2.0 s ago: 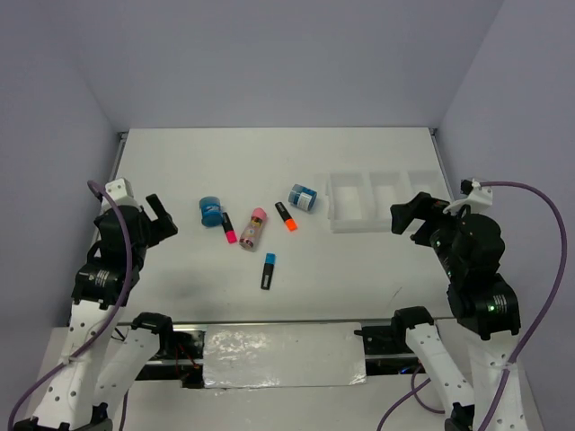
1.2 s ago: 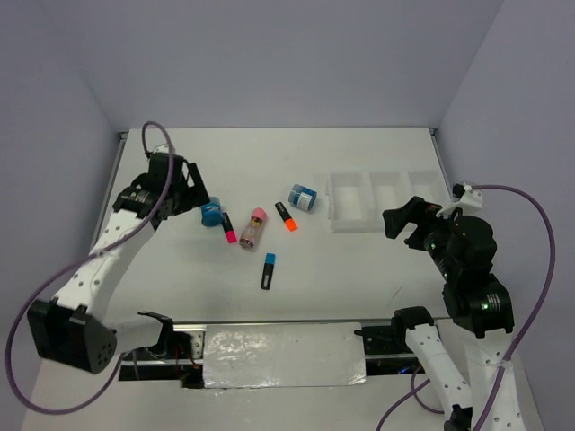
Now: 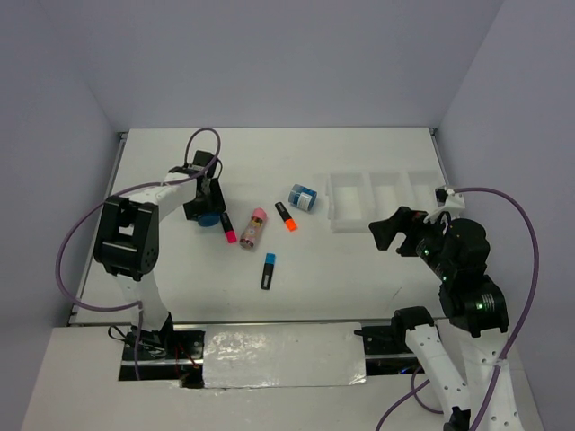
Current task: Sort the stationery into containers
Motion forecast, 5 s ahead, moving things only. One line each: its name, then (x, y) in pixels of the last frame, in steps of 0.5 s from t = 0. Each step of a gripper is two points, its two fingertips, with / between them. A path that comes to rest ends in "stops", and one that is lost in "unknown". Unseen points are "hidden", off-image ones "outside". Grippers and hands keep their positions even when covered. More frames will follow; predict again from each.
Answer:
blue jar with patterned lid: (210, 211) (209, 196) (266, 234) (283, 233) (284, 231) (289, 225) (323, 198) (345, 181) (344, 182) (344, 182) (344, 188)
robot's left gripper: (196, 219)/(218, 213) (197, 196)/(222, 191) (265, 233)/(270, 255) (279, 222)/(290, 249) (280, 218)/(292, 245) (278, 216)/(292, 248) (230, 193)/(263, 207) (189, 223)/(223, 235) (191, 230)/(224, 243) stops
robot's right gripper: (371, 221)/(400, 223) (356, 221)/(381, 218) (344, 208)/(352, 187) (295, 210)/(319, 210) (273, 229)/(300, 226) (271, 230)/(293, 225) (325, 186)/(349, 189) (340, 178)/(363, 180) (338, 175)/(360, 178) (338, 176)/(360, 179) (338, 184)/(359, 187)

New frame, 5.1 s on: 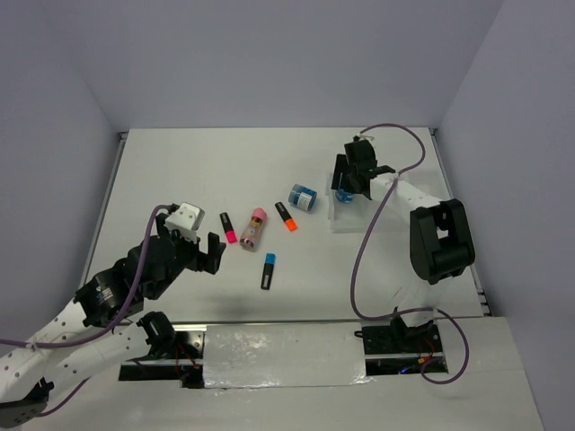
blue jar with white label: (303, 198) (303, 198) (303, 198) (303, 198) hidden hidden hidden hidden hidden (307, 185) (315, 250)
robot's left gripper: (193, 230)/(226, 243) (194, 230)/(226, 242) (210, 225)/(243, 220) (274, 210)/(300, 191) (295, 217)/(316, 197) (296, 210)/(315, 189) (297, 211)/(315, 191) (300, 207)/(314, 191) (288, 186)/(309, 175) (304, 204)/(320, 224) (312, 241)/(317, 270)
robot's right gripper: (338, 184)/(359, 187) (335, 176)/(363, 181) (339, 160)/(370, 162) (378, 191)/(411, 199) (375, 211)/(407, 216) (364, 218)/(394, 220) (361, 220)/(390, 221) (359, 220)/(387, 220) (357, 219)/(386, 220) (343, 200)/(363, 196) (306, 228)/(328, 224)

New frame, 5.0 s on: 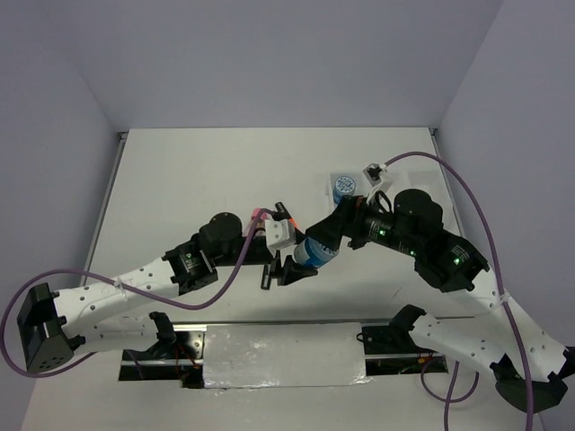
blue jar with white label: (315, 251) (313, 249) (315, 246) (326, 228) (348, 206) (350, 204) (350, 203) (347, 207) stops
robot's left gripper: (312, 241)/(317, 270) (310, 239)/(316, 269) (308, 239)/(315, 267) (293, 215)/(315, 241) (239, 215)/(269, 230) (188, 233)/(221, 244) (185, 232)/(219, 242) (189, 233)/(222, 244) (190, 232)/(223, 243) (164, 232)/(201, 232) (152, 232)/(189, 228)
robot's right gripper: (306, 228)/(328, 224) (307, 239)/(328, 236) (307, 240)/(322, 237) (320, 217)/(340, 217) (348, 190)/(372, 195) (344, 192)/(367, 196) (342, 189)/(364, 193) (342, 196)/(363, 199) (339, 189)/(364, 192) (309, 191)/(338, 189) (283, 210)/(301, 204)

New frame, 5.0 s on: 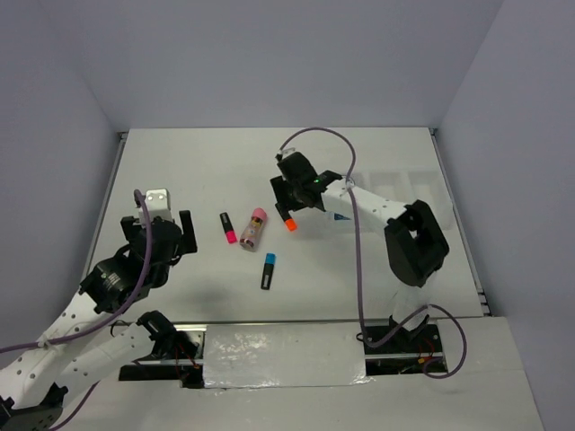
orange-capped highlighter: (286, 216) (286, 216) (284, 220) (336, 172) (391, 187) (396, 204) stops
blue-capped highlighter: (268, 271) (268, 271) (268, 271) (268, 271) (268, 271) (268, 271) (268, 271) (268, 271) (269, 270) (279, 254) (312, 227)
robot's left gripper: (151, 232)/(189, 228) (157, 230)/(194, 227) (159, 229)/(196, 228) (159, 228)/(196, 226) (164, 228)/(200, 227) (165, 228)/(201, 228) (154, 229)/(191, 225) stops
robot's right gripper: (283, 207)/(301, 201) (280, 224)/(295, 217) (281, 222)/(289, 218) (346, 164)/(356, 163) (387, 186)/(396, 186) (378, 191)/(400, 191) (272, 223)/(295, 221) (254, 257)/(276, 256) (263, 263)/(275, 262) (271, 255)/(281, 253) (367, 164)/(377, 163)

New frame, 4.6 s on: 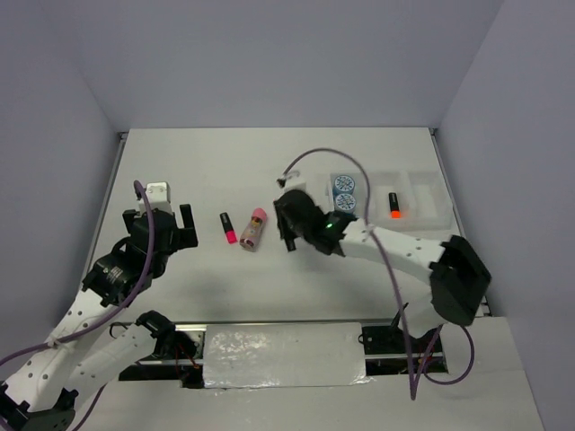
blue-capped highlighter: (287, 234) (321, 224) (355, 213) (385, 204) stops
pink-capped highlighter: (228, 228) (228, 228) (228, 228) (228, 228) (228, 228) (228, 228) (227, 229) (226, 229) (288, 207) (358, 183) (395, 184)
robot's left gripper: (154, 228)/(191, 224) (156, 228)/(192, 224) (156, 228)/(192, 224) (149, 229)/(185, 223) (115, 241)/(151, 224) (108, 243)/(144, 224) (110, 242)/(145, 223) (110, 241)/(145, 222) (111, 240)/(146, 222) (118, 236)/(154, 220) (125, 233)/(161, 220)
robot's right gripper: (281, 224)/(290, 221) (374, 163)/(384, 162) (382, 172)/(393, 173) (366, 171)/(385, 173) (211, 207)/(233, 199) (215, 225)/(233, 218) (222, 228)/(237, 222) (221, 228)/(229, 225) (204, 237)/(212, 234) (339, 152)/(348, 153) (392, 180)/(401, 182)

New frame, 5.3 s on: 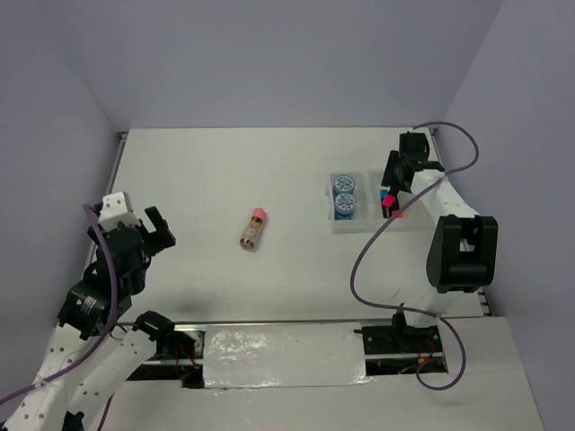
pink-capped highlighter: (394, 192) (377, 205) (377, 205) hidden hidden (377, 205) (377, 205) (377, 205) hidden (377, 205) (377, 205)
clear tube with pink cap: (253, 229) (253, 229) (255, 229) (261, 230) (276, 229) (292, 231) (299, 233) (304, 228) (321, 204) (397, 171) (429, 179)
robot's left gripper: (129, 231)/(165, 219) (172, 223)/(206, 220) (229, 227)/(257, 229) (251, 231)/(267, 233) (272, 227)/(286, 231) (299, 233)/(302, 240) (299, 236)/(301, 243) (296, 237)/(299, 246) (291, 213)/(307, 224) (217, 241)/(246, 250) (211, 249)/(239, 258)
robot's right gripper: (388, 183)/(403, 187) (368, 172)/(397, 181) (330, 214)/(357, 216) (325, 220)/(350, 221) (312, 231)/(331, 234) (288, 232)/(303, 230) (290, 230)/(303, 227) (287, 225)/(295, 223) (305, 202)/(317, 199) (394, 154)/(410, 154) (427, 171)/(443, 173)

